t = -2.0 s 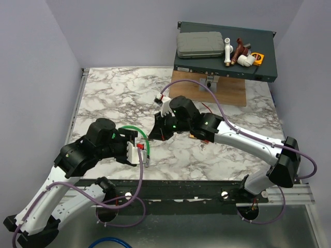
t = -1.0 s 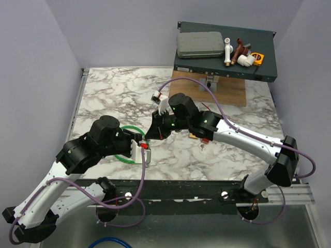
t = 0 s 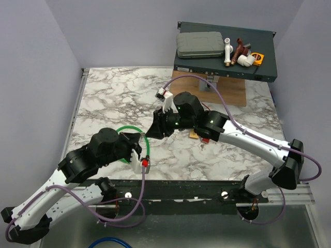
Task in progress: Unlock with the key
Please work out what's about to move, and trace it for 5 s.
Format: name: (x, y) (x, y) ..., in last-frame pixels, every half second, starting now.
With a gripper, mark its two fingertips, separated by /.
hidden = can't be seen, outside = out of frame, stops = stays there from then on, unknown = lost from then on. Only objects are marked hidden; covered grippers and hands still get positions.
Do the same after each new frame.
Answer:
green cable lock: (130, 146) (130, 146) (130, 146) (130, 146) (130, 146) (130, 146) (130, 146) (130, 146) (130, 146) (136, 151) (139, 158)
small keys on a ring: (143, 135) (156, 150) (154, 150) (154, 151) (155, 151) (164, 143) (179, 137) (184, 135) (187, 134) (187, 134) (188, 132)
robot's left gripper: (140, 135)/(140, 135) (148, 148)/(148, 148) (149, 149)/(149, 148) (148, 148)/(148, 148) (148, 147)/(148, 147) (138, 132)/(129, 143) (144, 154)/(130, 168) (153, 146)/(141, 156) (151, 152)/(145, 156) (151, 139)/(150, 140) (152, 138)/(151, 143)
robot's right gripper: (146, 134)/(150, 131) (153, 126)/(159, 119) (151, 146)/(152, 141) (151, 149)/(151, 147) (151, 149)/(151, 149) (161, 138)/(161, 138) (182, 132)/(182, 132) (187, 128)/(187, 128) stops

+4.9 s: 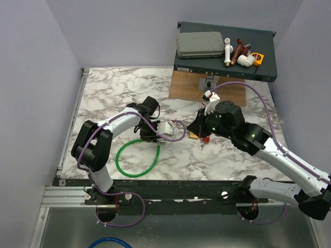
green cable lock: (139, 158) (139, 158) (140, 162) (137, 148) (134, 146) (138, 153) (142, 150) (142, 151) (141, 151) (141, 151) (139, 149)
small keys on a ring: (187, 132) (189, 129) (193, 125) (193, 127) (180, 140) (179, 146) (174, 147) (173, 146) (172, 145) (171, 145) (170, 142)
robot's left gripper: (151, 138)/(150, 142) (152, 139)/(153, 147) (151, 143)/(151, 143) (146, 125)/(146, 126) (141, 134)/(141, 135) (149, 136)/(149, 136) (151, 133)/(151, 134) (150, 134)/(150, 135) (150, 134)/(150, 135) stops
robot's right gripper: (188, 127)/(188, 127) (189, 124)/(189, 124) (194, 117)/(194, 117) (194, 119)/(194, 119) (180, 136)/(180, 136) (178, 142)/(178, 142) (173, 143)/(173, 143) (171, 142)/(171, 142) (171, 141)/(171, 141) (170, 141)/(170, 141) (169, 139)/(169, 139)

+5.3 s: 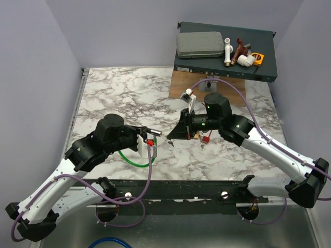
green cable lock: (138, 147) (137, 148) (140, 148) (143, 148) (144, 149) (143, 150) (143, 151) (143, 154) (145, 157) (146, 160) (146, 163)
small keys on a ring: (169, 140) (168, 142) (167, 141) (170, 140) (171, 141) (170, 143) (170, 145) (171, 147) (170, 149) (169, 152) (166, 154)
robot's left gripper: (147, 130)/(147, 130) (147, 131)/(147, 132) (149, 131)/(149, 132) (153, 131)/(153, 132) (153, 133)/(153, 134) (153, 134)/(153, 134) (153, 135)/(153, 136) (154, 141)/(154, 142) (152, 144)/(152, 145) (150, 147)/(150, 148) (149, 148)/(149, 149)
robot's right gripper: (168, 137)/(168, 137) (167, 139)/(167, 139) (165, 136)/(165, 136) (170, 132)/(174, 127) (173, 136)/(176, 133) (171, 139)/(171, 139) (172, 139)/(172, 139) (171, 146)/(171, 146) (170, 145)/(170, 145) (170, 154)/(174, 138) (166, 163)/(170, 143)

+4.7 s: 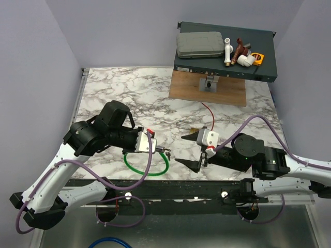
green cable lock: (146, 160) (145, 165) (144, 165) (141, 164) (141, 156) (144, 141) (142, 129) (142, 123) (146, 126) (150, 129) (152, 128)
small keys on a ring: (168, 153) (165, 154) (165, 155) (164, 155) (163, 150) (165, 141) (165, 135) (166, 129) (166, 125) (166, 120) (170, 117)
robot's left gripper: (149, 147)/(149, 148) (148, 150)/(148, 151) (147, 152)/(147, 153) (147, 151)/(147, 152) (145, 144)/(145, 144) (148, 134)/(148, 134) (148, 125)/(148, 126) (148, 117)/(148, 118) (144, 114)/(144, 115) (145, 113)/(146, 114) (151, 114)/(151, 115)
robot's right gripper: (174, 158)/(180, 138) (164, 153)/(167, 142) (163, 156)/(164, 148) (163, 153)/(163, 153) (162, 145)/(162, 145) (165, 137)/(165, 137) (166, 129)/(166, 129) (166, 123)/(166, 123) (180, 111)/(181, 108) (175, 123)/(177, 111) (167, 135)/(167, 120)

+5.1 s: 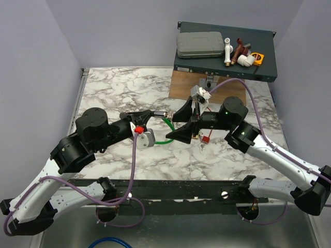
green cable lock: (152, 128) (155, 128) (155, 132) (144, 128) (145, 148) (148, 151) stops
small keys on a ring: (170, 116) (171, 113) (171, 111) (152, 98) (146, 121) (144, 125) stops
robot's left gripper: (151, 113)/(151, 114) (150, 111)/(150, 112) (147, 107)/(147, 107) (132, 102)/(132, 102) (129, 130)/(130, 130) (131, 130)/(133, 132) (120, 108)/(134, 118) (104, 121)/(121, 126) (104, 119)/(121, 123) (104, 112)/(121, 115) (110, 112)/(127, 116)
robot's right gripper: (166, 134)/(166, 120) (167, 127)/(167, 126) (173, 135)/(173, 134) (160, 141)/(161, 140) (164, 151)/(164, 150) (170, 148)/(171, 147) (170, 137)/(187, 133) (232, 119)/(249, 128) (241, 118)/(256, 129) (235, 111)/(250, 119) (228, 112)/(244, 116)

